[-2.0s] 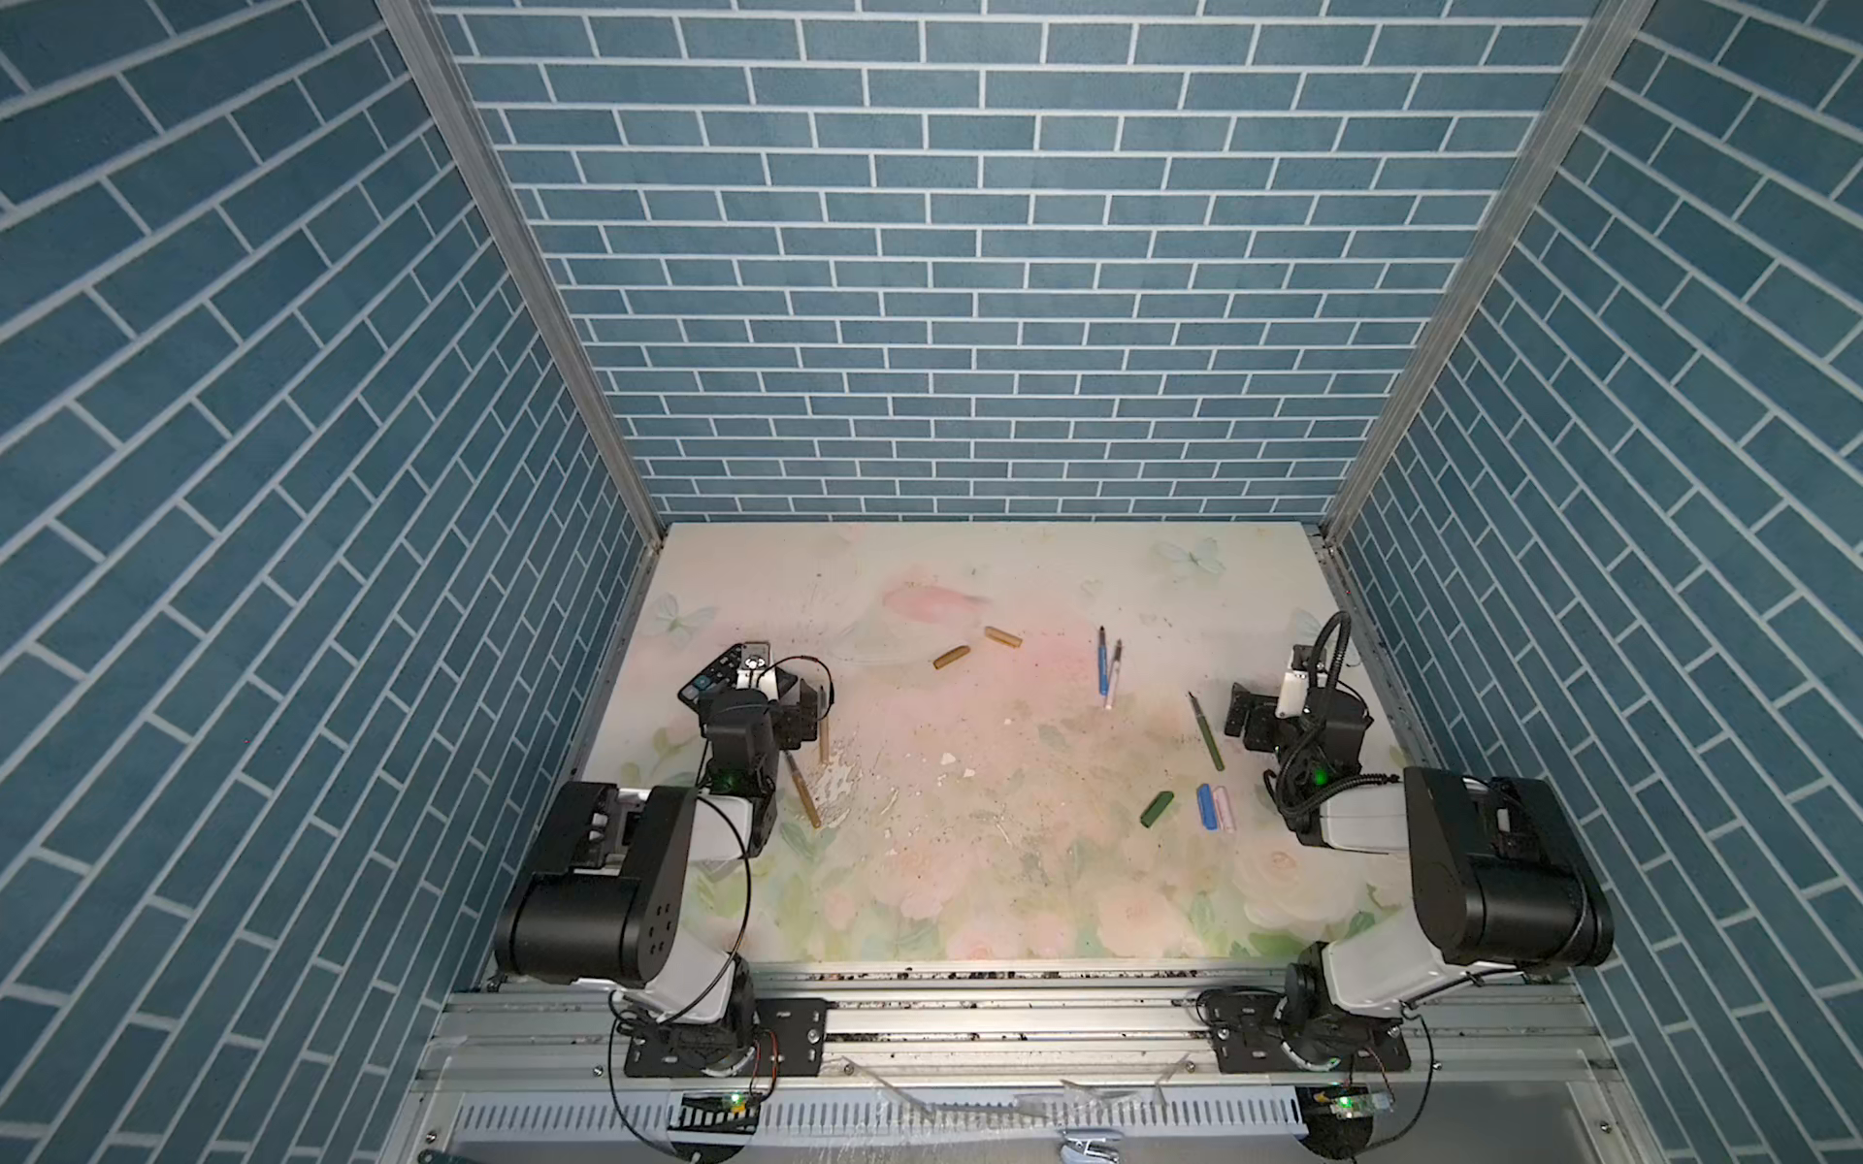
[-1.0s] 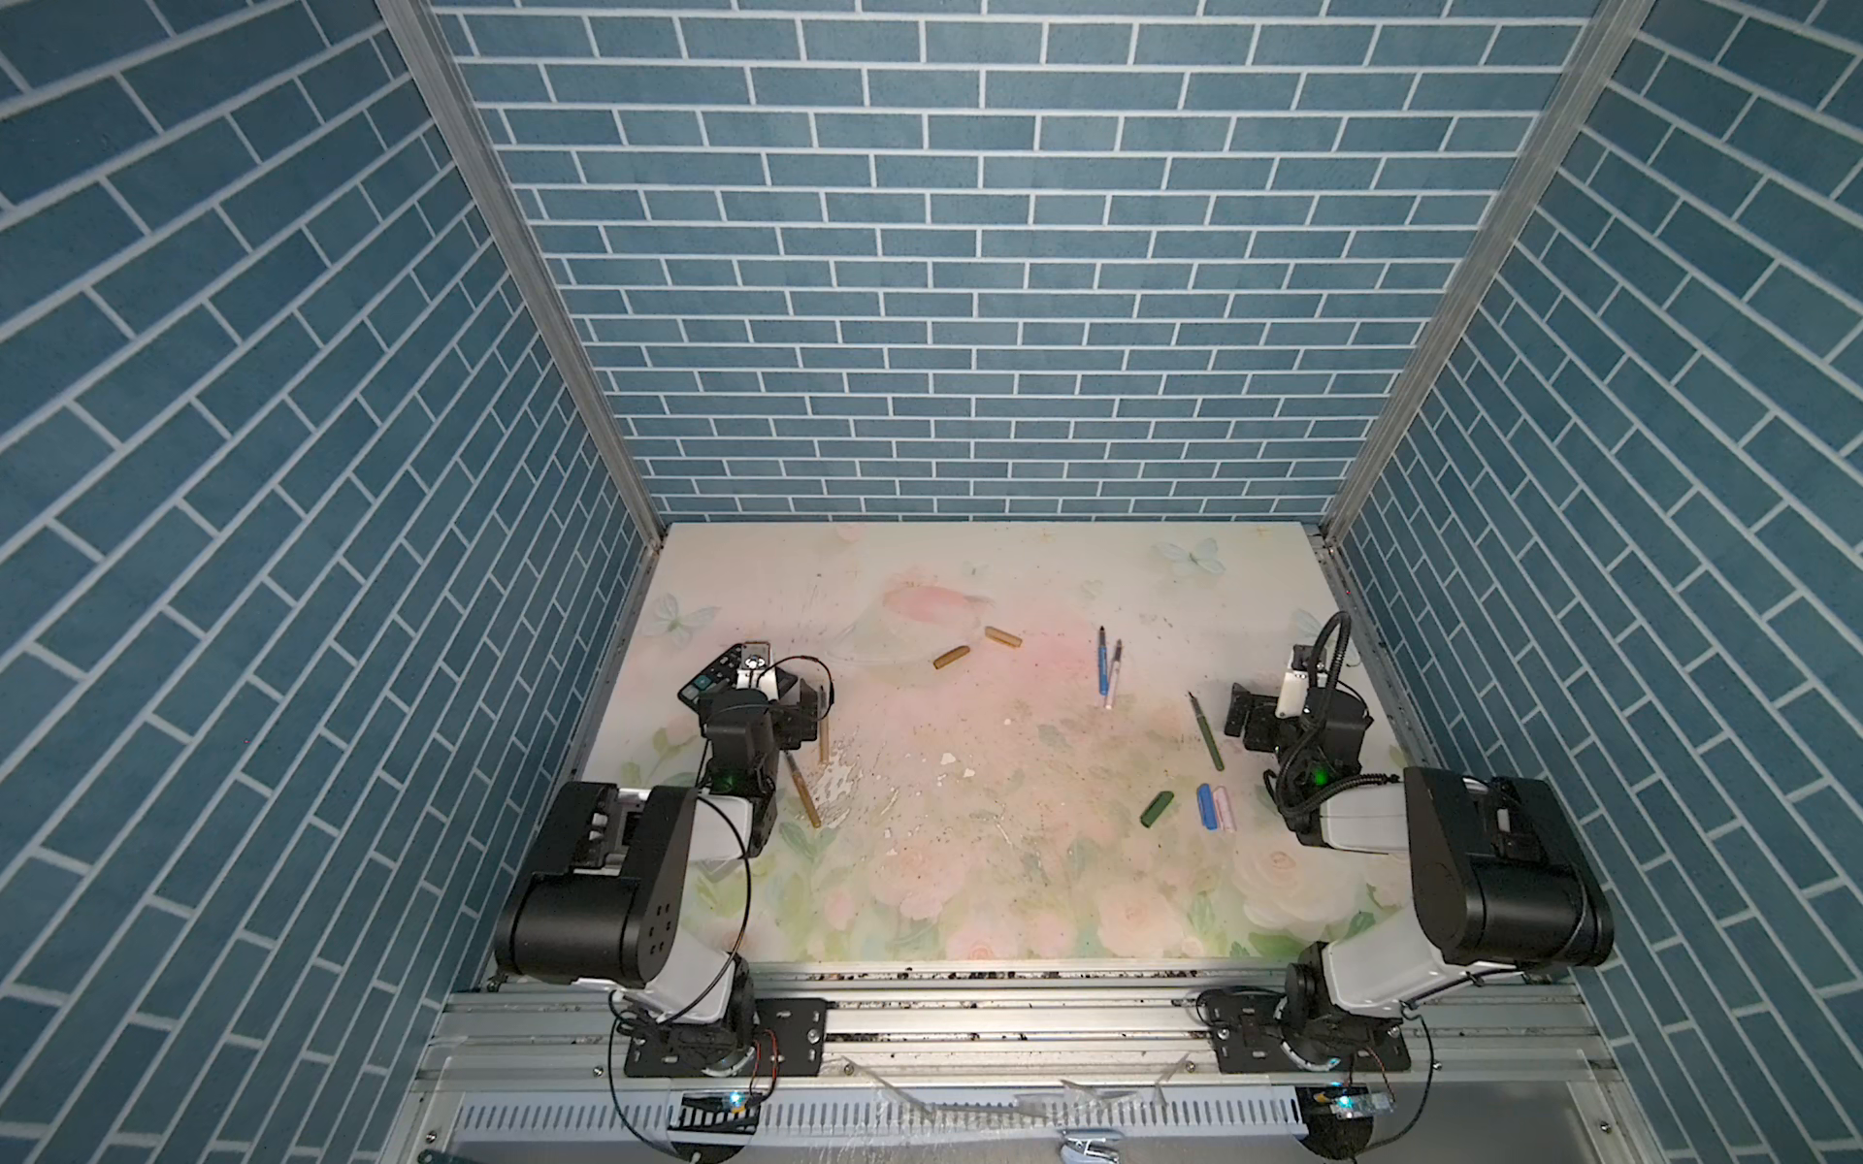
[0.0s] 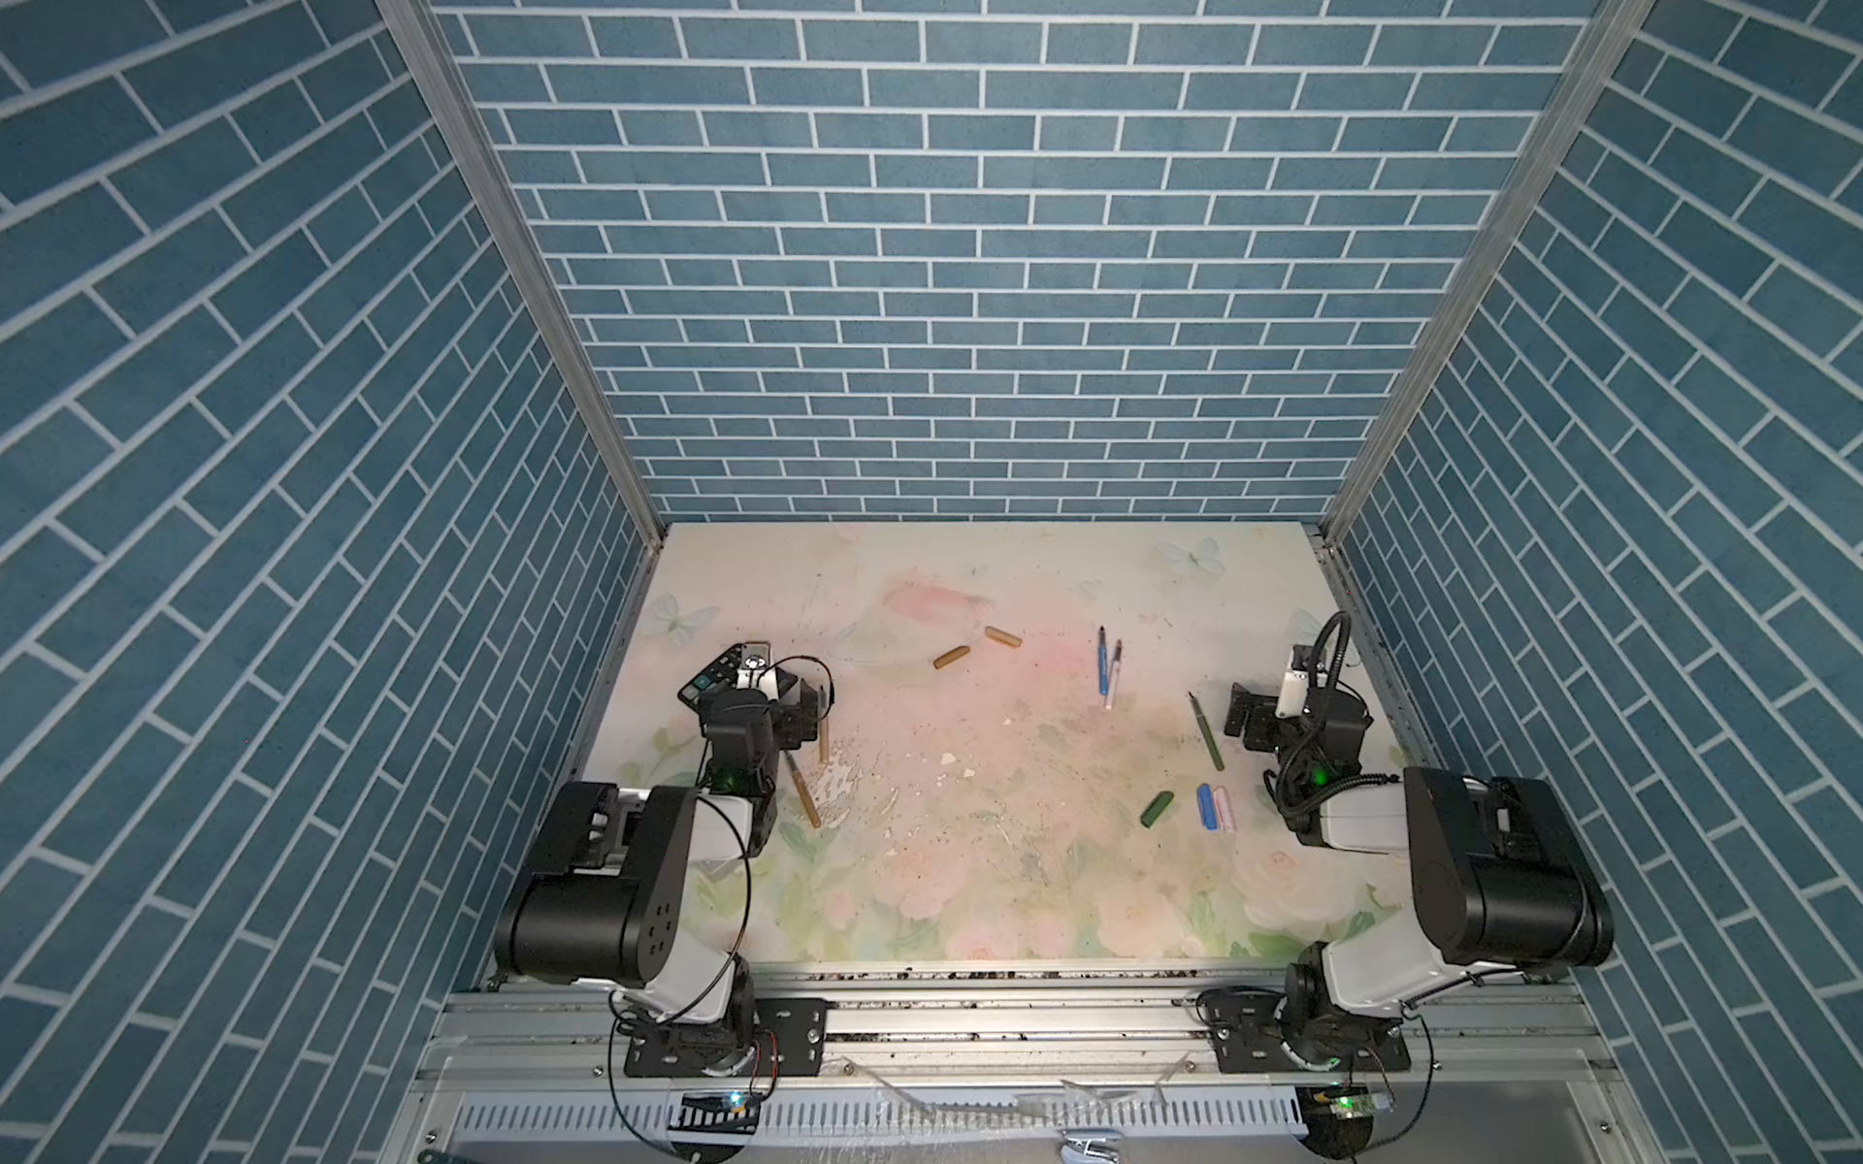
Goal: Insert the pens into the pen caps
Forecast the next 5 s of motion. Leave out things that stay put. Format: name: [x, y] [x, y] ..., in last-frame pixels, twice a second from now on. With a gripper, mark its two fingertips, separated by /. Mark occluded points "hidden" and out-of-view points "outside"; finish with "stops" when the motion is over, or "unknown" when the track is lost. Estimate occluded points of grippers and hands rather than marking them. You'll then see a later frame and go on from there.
robot's left gripper: [731, 679]/[802, 679] [701, 613]/[783, 612] [686, 583]/[767, 561] [784, 523]/[828, 503] [951, 633]/[986, 617] [988, 644]/[1022, 630] stops
robot's right gripper: [1237, 688]/[1305, 696] [1255, 655]/[1328, 666] [1298, 627]/[1326, 646] [1260, 693]/[1270, 698] [1225, 733]/[1231, 735] [1221, 790]/[1234, 794] [1226, 794]/[1240, 799] [1205, 755]/[1219, 759] [1135, 655]/[1151, 661] [1114, 648]/[1127, 653] [1117, 660]/[1122, 661]

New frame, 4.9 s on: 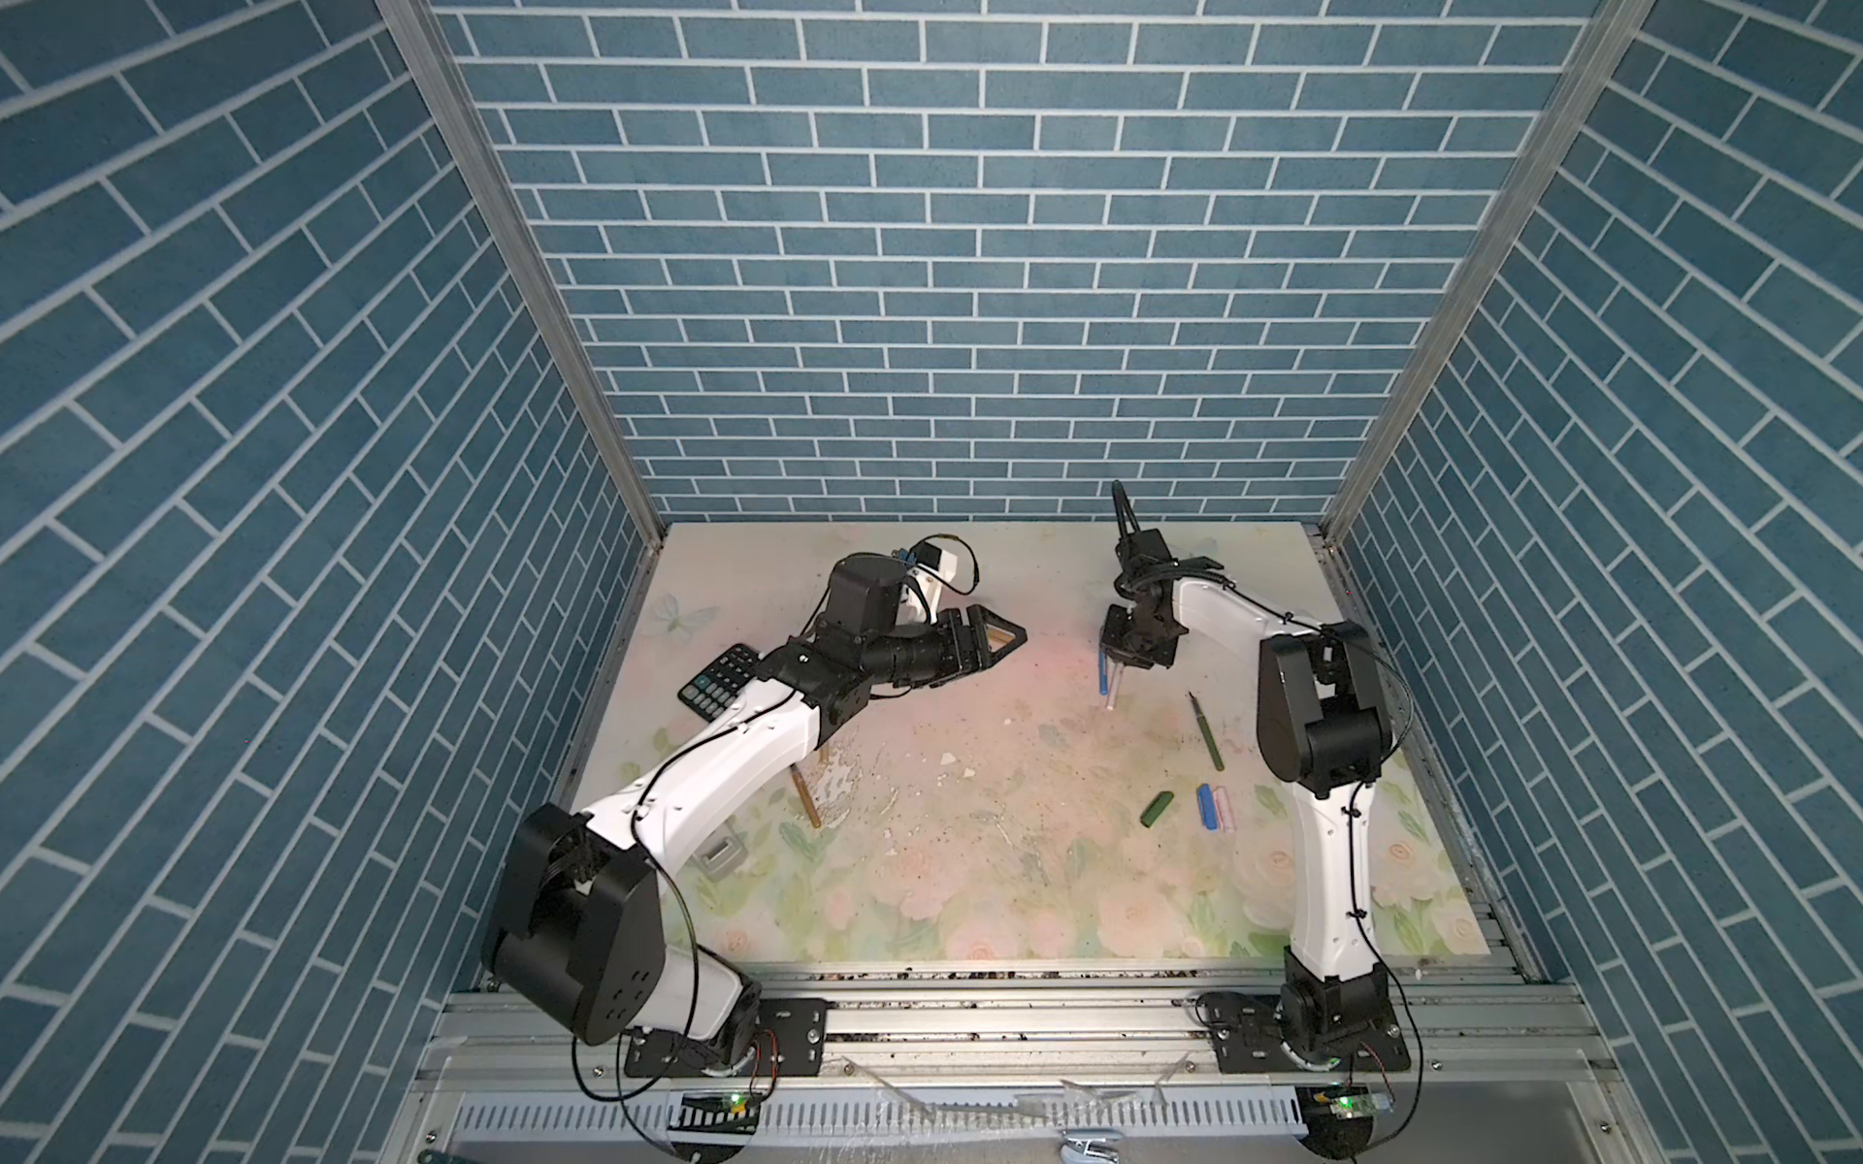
robot's left gripper: [992, 647]/[1026, 634] [981, 643]/[1023, 628] [964, 630]/[999, 619] [1064, 692]/[1091, 708] [1081, 703]/[1101, 719] [1086, 705]/[1092, 710] [1067, 689]/[1072, 692] [1062, 679]/[1067, 682] [1083, 696]/[1087, 699] [1087, 703]/[1091, 707] [1092, 709]/[1096, 713]
robot's right gripper: [1114, 658]/[1123, 661] [1126, 668]/[1132, 670] [1155, 640]/[1160, 642] [1125, 641]/[1130, 642] [1108, 642]/[1113, 643] [1087, 646]/[1092, 647] [1099, 656]/[1116, 659] [1213, 754]/[1228, 759] [1221, 783]/[1238, 788] [1227, 806]/[1241, 810] [1217, 812]/[1234, 818]

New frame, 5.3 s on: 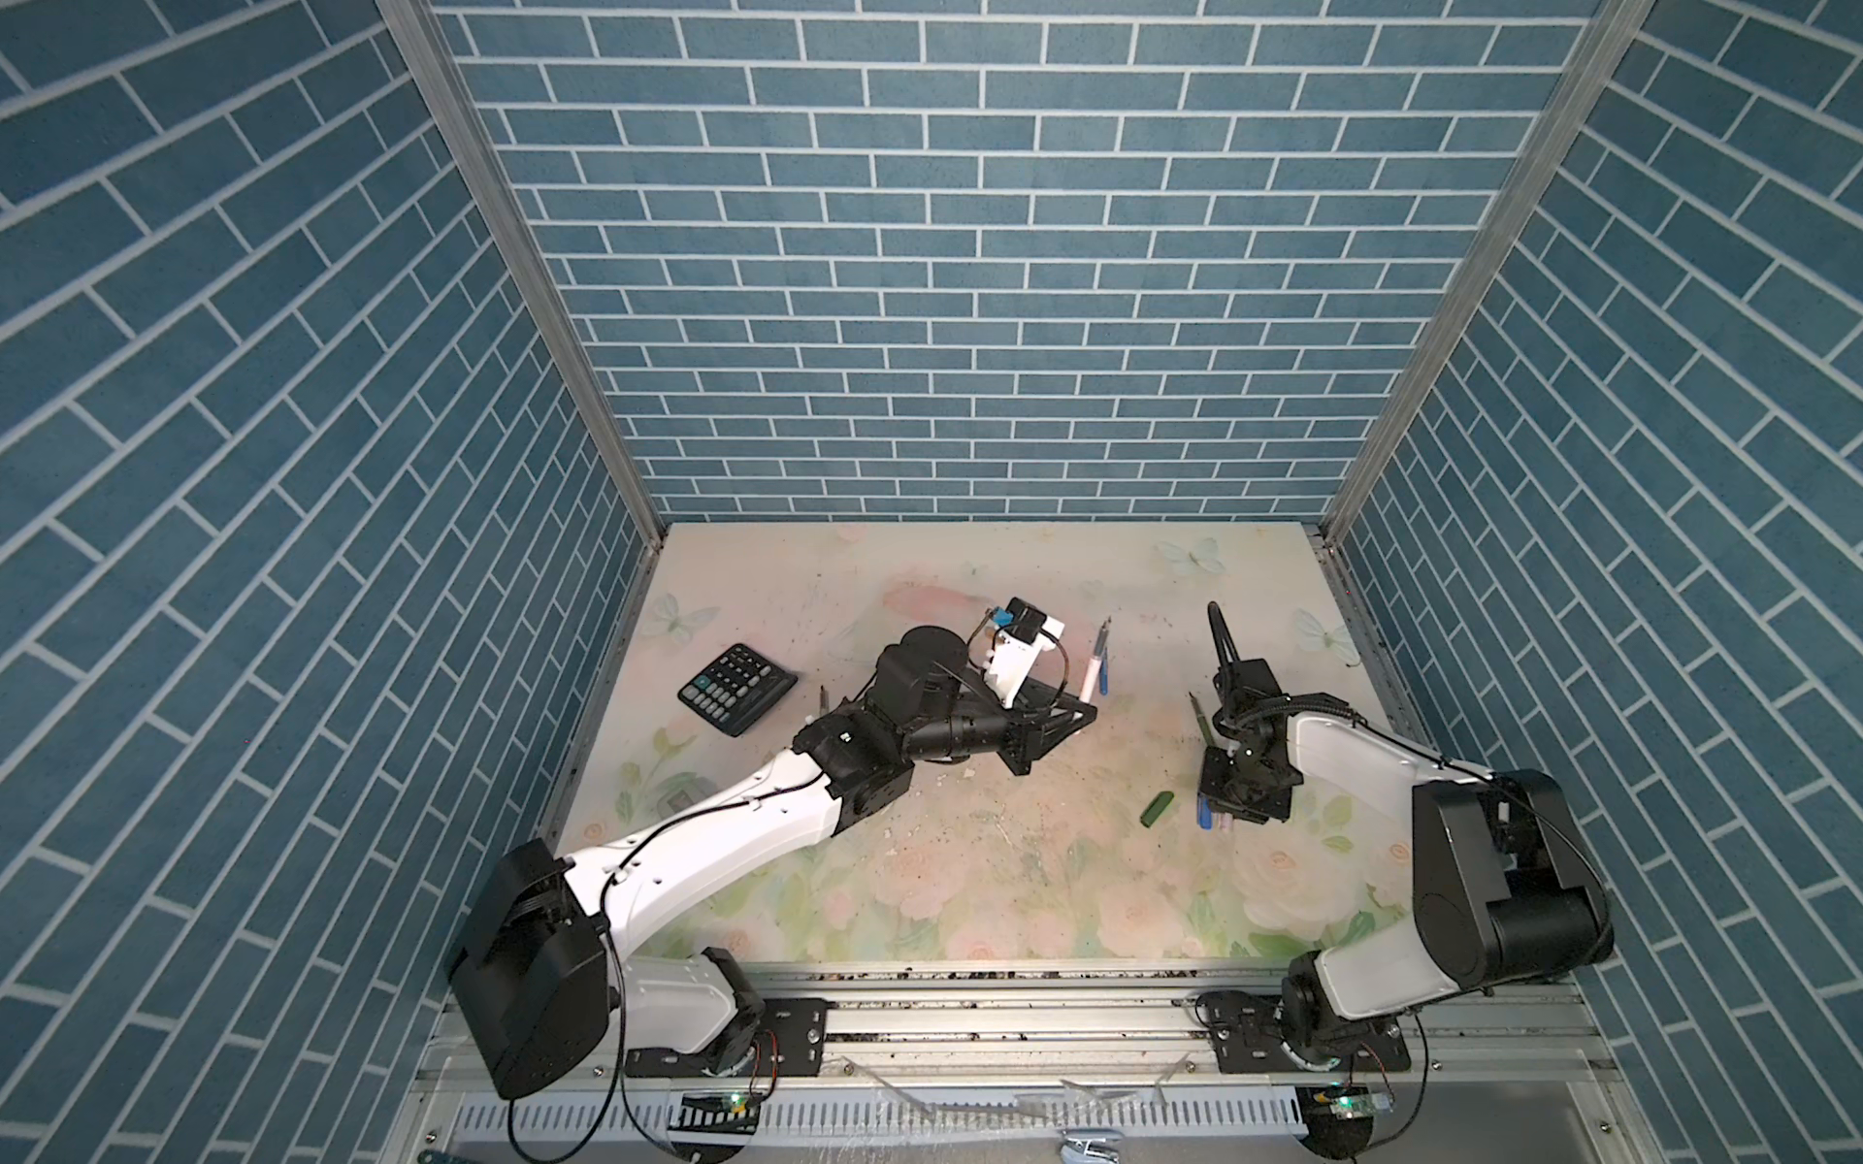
pink pen cap: [1223, 806] [1221, 804] [1219, 803] [1217, 803] [1220, 792] [1225, 774] hidden [1205, 693] [1173, 636] [1135, 601] [1122, 612]
robot's right gripper: [1217, 808]/[1233, 814] [1215, 793]/[1227, 798] [1213, 796]/[1226, 802] [1210, 799]/[1220, 804] [1214, 797]/[1223, 801] [1237, 757]/[1244, 760] [1239, 754]/[1247, 757] [1235, 691]/[1242, 694] [1177, 593]/[1183, 593] [1134, 582]/[1140, 582] [1121, 602]/[1126, 601]

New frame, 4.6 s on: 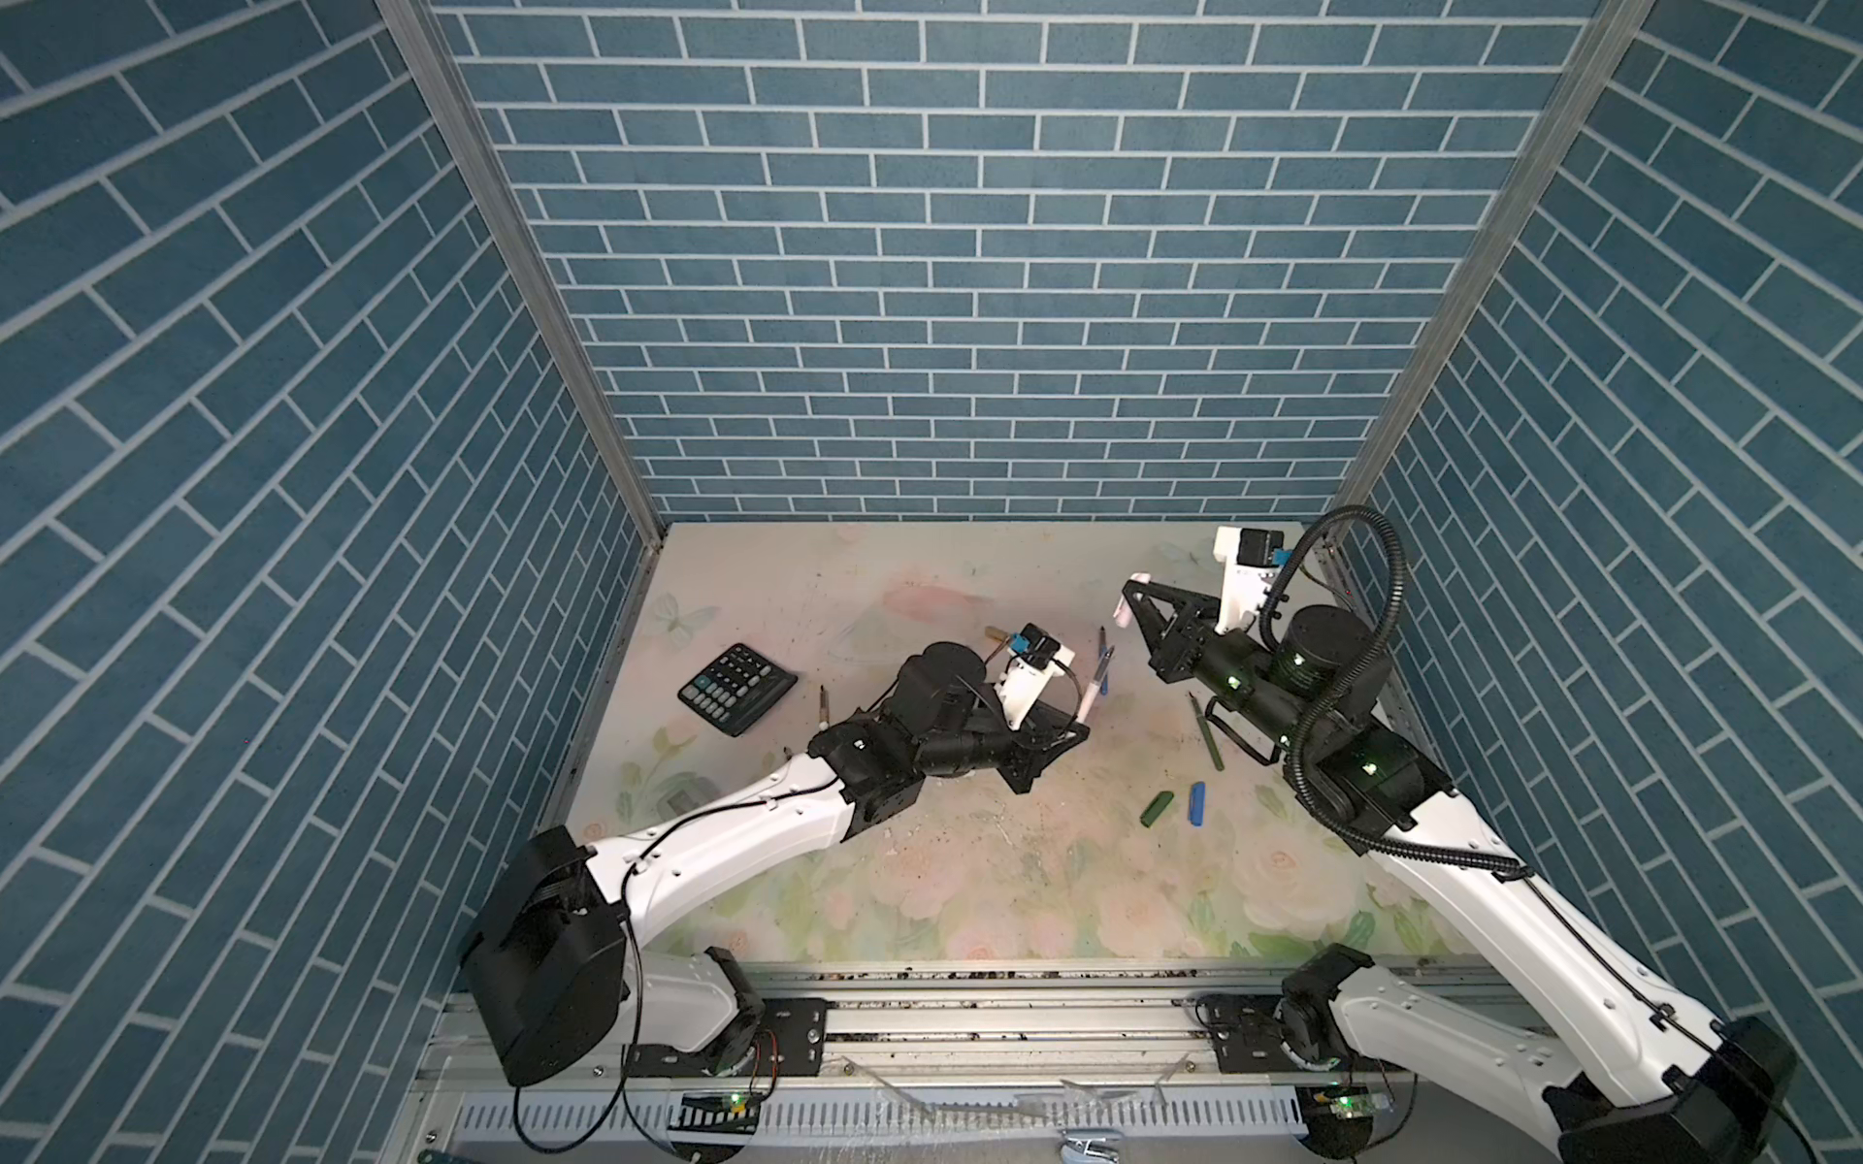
pink pen: [1095, 687] [1095, 687] [1095, 687] [1083, 684] [1071, 678] [1072, 645] [1074, 613] [1061, 597] [1029, 590] [937, 553] hidden
pink pen cap: [1127, 602] [1120, 615] [1115, 626] [1092, 652] [1080, 646] [1080, 612] [1080, 578] [1066, 562] [1034, 556] [937, 527] hidden
robot's left gripper: [1085, 728]/[1089, 733] [1085, 728]/[1089, 733] [1084, 727]/[1089, 732] [1082, 724]/[1086, 728] [1067, 716]/[1072, 720] [1058, 706]/[1064, 709] [1080, 691]/[1085, 695] [1066, 635]/[1071, 639] [1037, 634]/[1042, 637] [911, 616]/[917, 615] [892, 650]/[898, 650]
robot's right gripper: [1128, 586]/[1134, 585] [1120, 603]/[1126, 602] [1113, 616]/[1118, 616] [1095, 634]/[1100, 633] [1078, 635]/[1083, 633] [1071, 634]/[1076, 632] [1092, 621]/[1097, 620] [1101, 615]/[1123, 604] [1078, 625]/[1101, 615] [1136, 672]/[1165, 669] [1122, 723]/[1150, 722]

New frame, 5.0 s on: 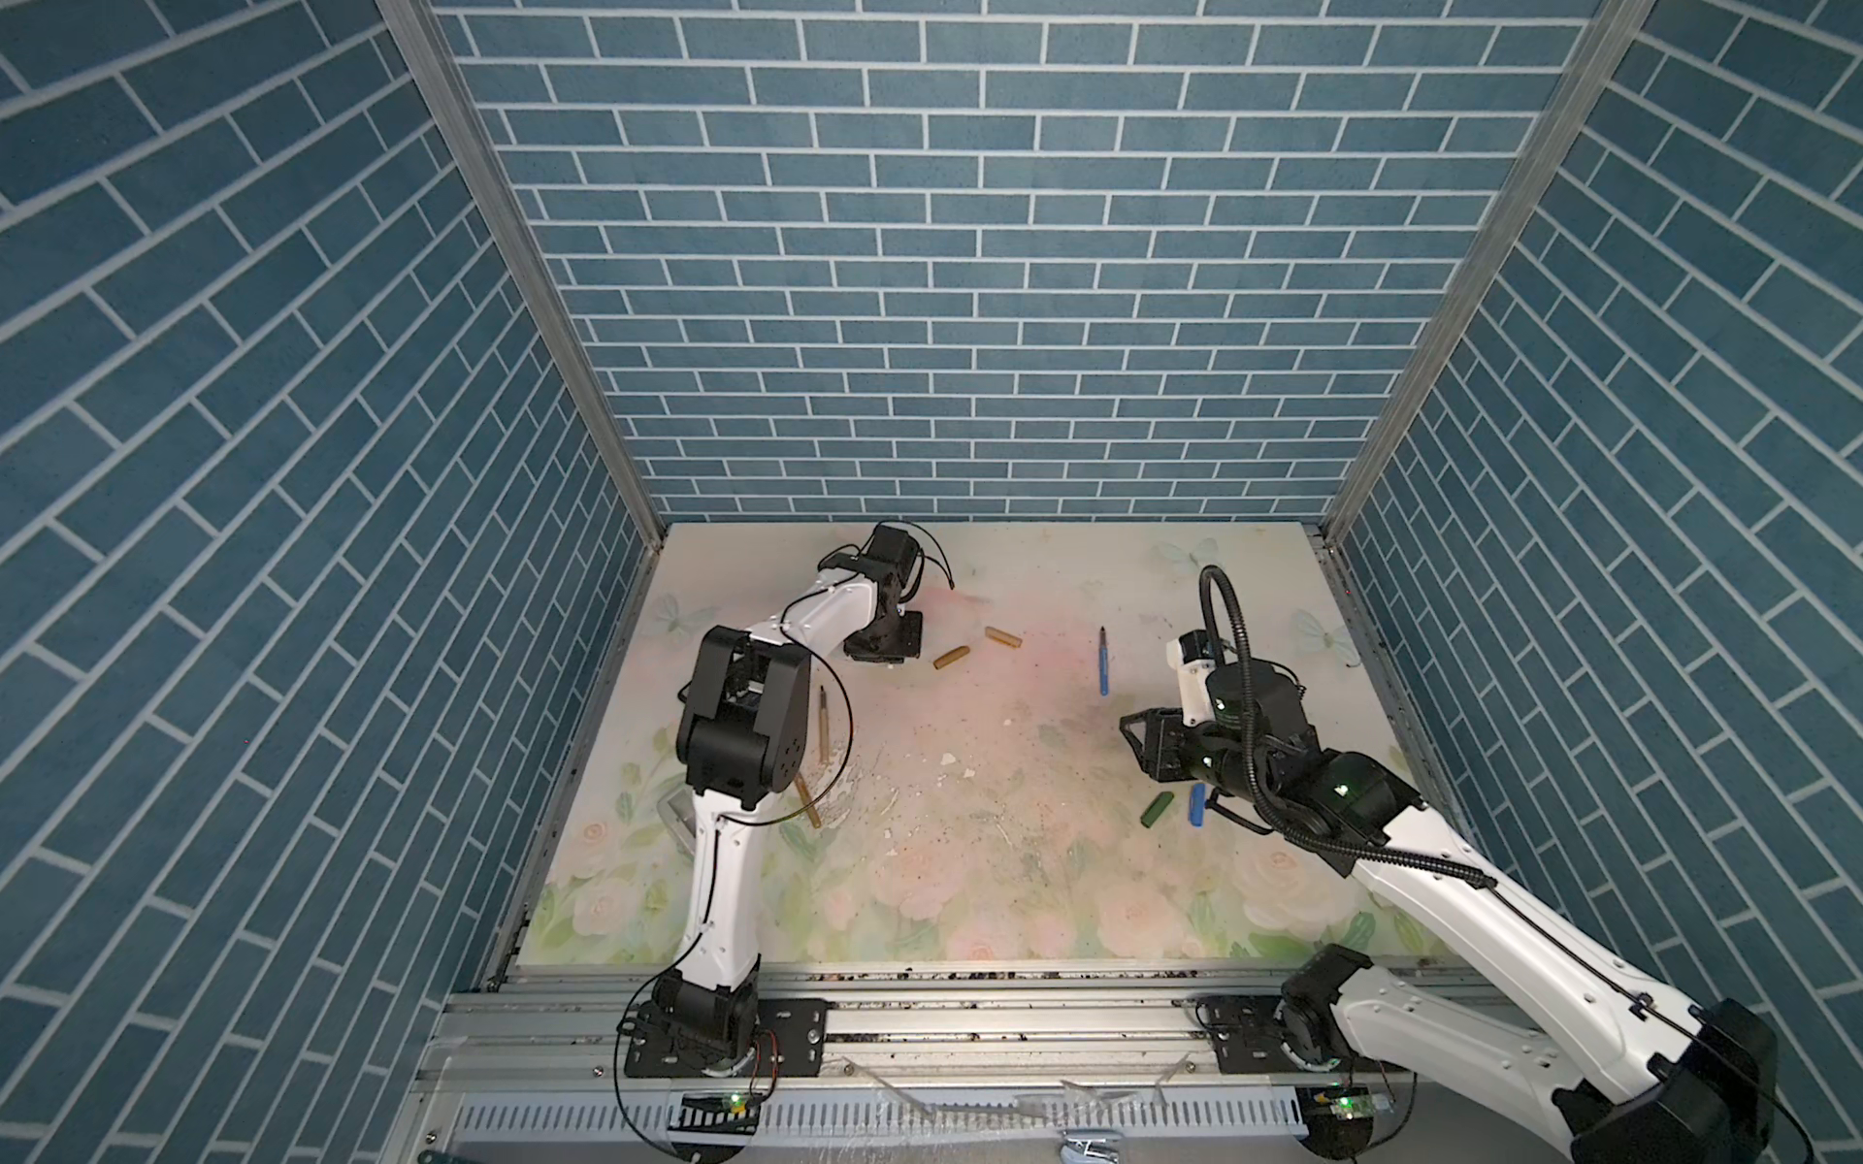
robot's left gripper: [894, 649]/[900, 649] [878, 657]/[891, 657] [876, 664]/[897, 664] [880, 619]/[905, 619] [851, 597]/[876, 594] [792, 679]/[827, 664] [776, 807]/[815, 786] [778, 821]/[817, 803] [791, 818]/[821, 805] [803, 814]/[821, 806] [806, 808]/[823, 801]
robot's right gripper: [1123, 722]/[1151, 721] [1123, 727]/[1151, 727] [1130, 741]/[1158, 742] [1144, 738]/[1166, 742] [1136, 730]/[1148, 731] [1146, 742]/[1158, 743] [1141, 771]/[1156, 773] [1126, 761]/[1142, 763] [1115, 752]/[1131, 754] [1115, 767]/[1131, 769] [1111, 766]/[1127, 769]

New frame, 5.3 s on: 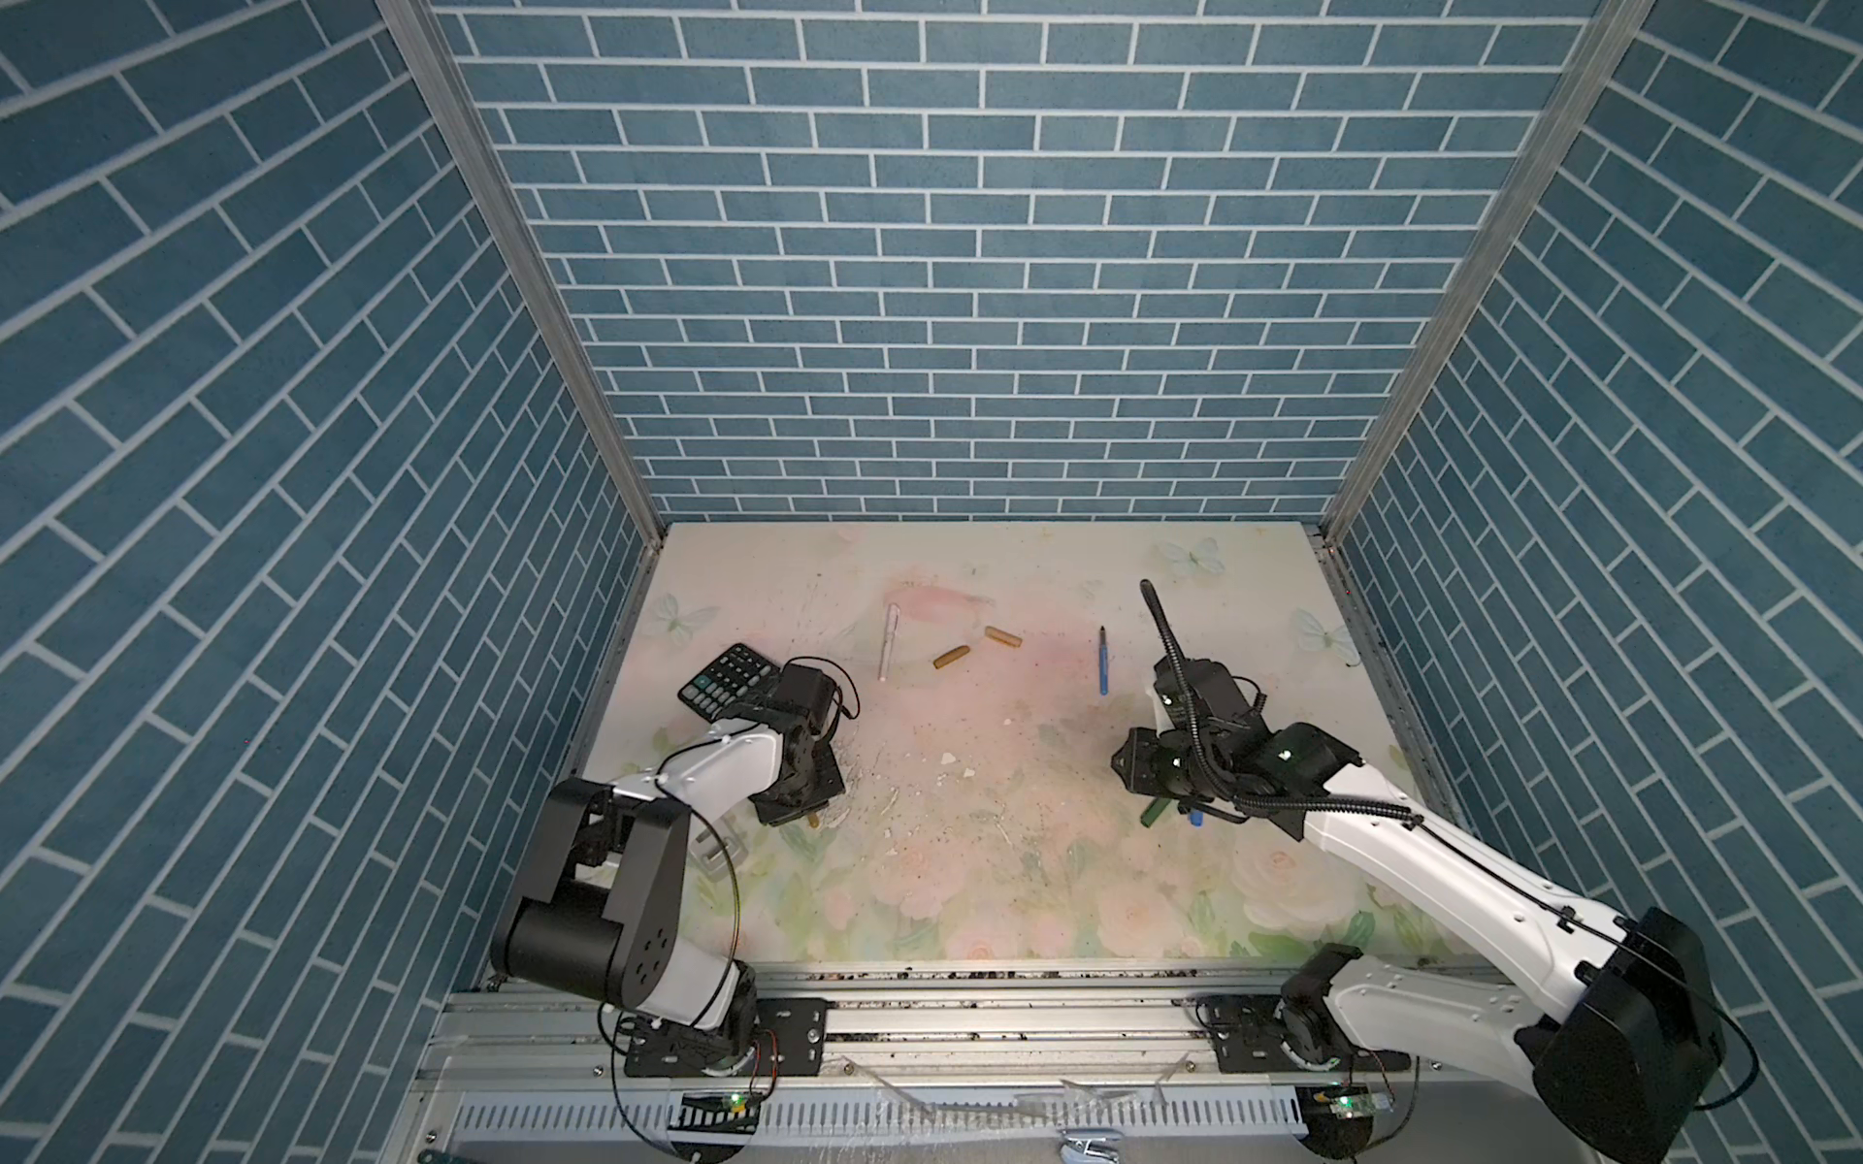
orange-brown pen: [801, 786] hidden [883, 690] [998, 626] [998, 623] [1001, 620] [957, 601] [879, 573] [838, 570] stops
robot's left gripper: [811, 801]/[817, 799] [801, 780]/[807, 777] [894, 690]/[899, 690] [993, 653]/[997, 655] [997, 650]/[1001, 653] [993, 647]/[1008, 658] [1001, 655]/[1004, 658] [891, 607]/[897, 607] [847, 603]/[854, 603] stops
robot's right gripper: [1113, 762]/[1129, 765] [1117, 758]/[1133, 761] [1099, 729]/[1123, 732] [1022, 638]/[1048, 638] [992, 618]/[1008, 618] [994, 610]/[999, 609] [996, 607]/[1001, 607] [998, 595]/[1036, 601] [958, 637]/[1001, 641] [934, 633]/[975, 637] [937, 643]/[979, 645]

